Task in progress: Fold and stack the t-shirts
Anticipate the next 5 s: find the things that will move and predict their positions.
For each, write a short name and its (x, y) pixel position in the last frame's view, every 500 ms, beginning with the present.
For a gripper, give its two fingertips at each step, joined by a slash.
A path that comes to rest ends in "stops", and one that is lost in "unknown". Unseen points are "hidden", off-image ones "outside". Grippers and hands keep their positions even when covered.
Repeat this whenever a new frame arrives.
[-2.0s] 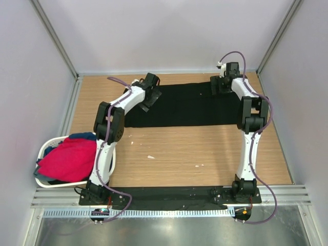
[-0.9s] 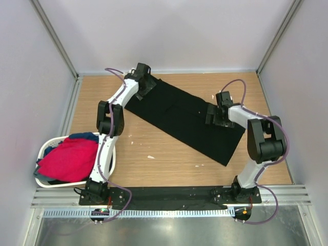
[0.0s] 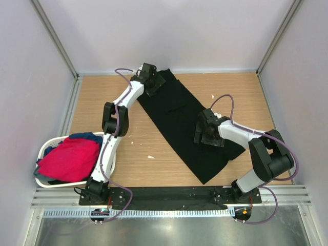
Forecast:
robot's left gripper: (157, 93)/(166, 85) (166, 91)/(173, 82) (171, 89)/(178, 80) (174, 88)/(180, 77) (174, 86)/(179, 76) (159, 60)/(169, 49) (174, 137)/(188, 130) (196, 166)/(208, 161) (203, 172)/(213, 168) (201, 176)/(209, 173) (203, 178)/(209, 175)
robot's right gripper: (198, 143)/(215, 147) (189, 152)/(207, 155) (183, 155)/(201, 159) (176, 158)/(193, 160) (175, 160)/(193, 162) (193, 113)/(210, 119) (222, 128)/(239, 137) (227, 128)/(244, 137) (228, 126)/(244, 135) (226, 126)/(242, 135) (225, 126)/(241, 135)

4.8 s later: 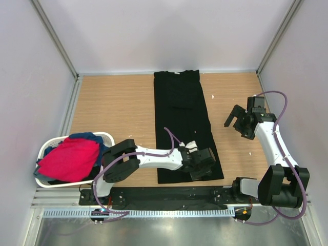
robot's left gripper: (201, 177)/(209, 174) (205, 177)/(207, 176) (203, 173)/(203, 173) (196, 176)/(196, 176) (194, 177)/(194, 176) (191, 177)/(194, 175) (188, 153)/(203, 149) (185, 130)/(195, 127) (187, 123)/(192, 122) (185, 117)/(188, 116) (187, 117)/(188, 117)
robot's right gripper: (226, 126)/(242, 135) (225, 126)/(241, 135) (225, 126)/(241, 135) (225, 126)/(241, 135) (224, 127)/(240, 136) (223, 127)/(239, 136) (222, 128)/(238, 137) (221, 128)/(236, 138) (220, 132)/(235, 141) stops

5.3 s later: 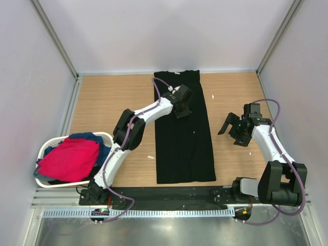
robot's left gripper: (187, 116)/(187, 116) (184, 113)/(184, 113) (179, 119)/(184, 118) (181, 146)/(185, 145) (164, 161)/(169, 159) (156, 171)/(165, 168) (156, 177)/(165, 173) (161, 179)/(167, 176) (156, 181)/(161, 179) (157, 180)/(158, 180) (155, 179)/(155, 179)
robot's right gripper: (219, 133)/(234, 143) (219, 134)/(234, 143) (216, 135)/(230, 143) (205, 148)/(216, 153) (207, 157)/(218, 162) (207, 165)/(219, 171) (207, 172)/(215, 175) (209, 170)/(217, 174) (210, 172)/(217, 174) (212, 172)/(214, 173) (208, 172)/(218, 174)

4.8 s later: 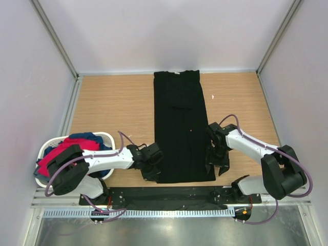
black t-shirt: (183, 128) (180, 128) (178, 128) (177, 128) (176, 122) (176, 110) (177, 107) stops
robot's left gripper: (157, 180)/(157, 180) (152, 178)/(152, 178) (147, 178)/(147, 178) (147, 178)/(147, 178) (148, 159)/(148, 159) (147, 130)/(147, 130) (152, 111)/(152, 111) (151, 112)/(152, 112) (152, 110)/(152, 110) (144, 102)/(157, 98) (144, 121)/(153, 116)
robot's right gripper: (208, 173)/(219, 175) (207, 175)/(214, 177) (205, 178)/(210, 180) (204, 179)/(204, 179) (194, 167)/(195, 167) (194, 128)/(195, 128) (198, 118)/(198, 118) (197, 113)/(198, 114) (197, 112)/(197, 112) (193, 99)/(202, 102) (175, 122)/(181, 122)

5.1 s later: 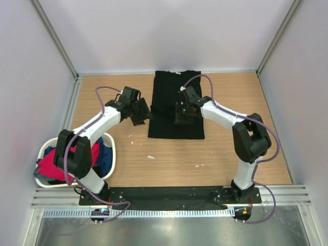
black t-shirt: (177, 106) (177, 106) (177, 106) (177, 106) (177, 105) (178, 105) (178, 105) (178, 105) (178, 105) (177, 107) (176, 128)
robot's left gripper: (145, 122)/(153, 118) (147, 123)/(154, 119) (147, 122)/(154, 119) (144, 126)/(153, 122) (144, 127)/(154, 124) (144, 128)/(153, 125) (146, 134)/(154, 131) (148, 135)/(154, 132) (149, 136)/(153, 134) (151, 138)/(151, 138) (144, 160)/(144, 159)
robot's right gripper: (175, 123)/(181, 124) (173, 106)/(178, 106) (186, 90)/(192, 90) (190, 91)/(200, 91) (195, 105)/(199, 105) (201, 103)/(202, 103) (200, 105)/(210, 107) (200, 132)/(209, 135) (201, 134)/(207, 136) (204, 137)/(204, 137) (202, 166)/(202, 166)

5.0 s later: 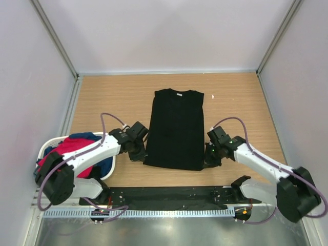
black t-shirt: (176, 130) (173, 137) (173, 132) (173, 130) (176, 126) (177, 123) (177, 119) (177, 119) (177, 118) stops
robot's left gripper: (144, 160)/(144, 160) (141, 167)/(142, 167) (140, 149)/(140, 149) (138, 133)/(139, 133) (141, 119)/(141, 119) (142, 115)/(143, 115) (134, 111)/(144, 104) (150, 101)/(150, 101) (152, 117)/(152, 117) (150, 104)/(150, 104) (133, 103)/(149, 97)
robot's right gripper: (202, 166)/(202, 167) (207, 166)/(207, 166) (209, 148)/(210, 148) (206, 130)/(206, 130) (208, 115)/(208, 115) (201, 103)/(201, 103) (191, 94)/(200, 97) (189, 87)/(190, 87) (187, 101)/(190, 101) (183, 90)/(197, 92) (183, 102)/(198, 104)

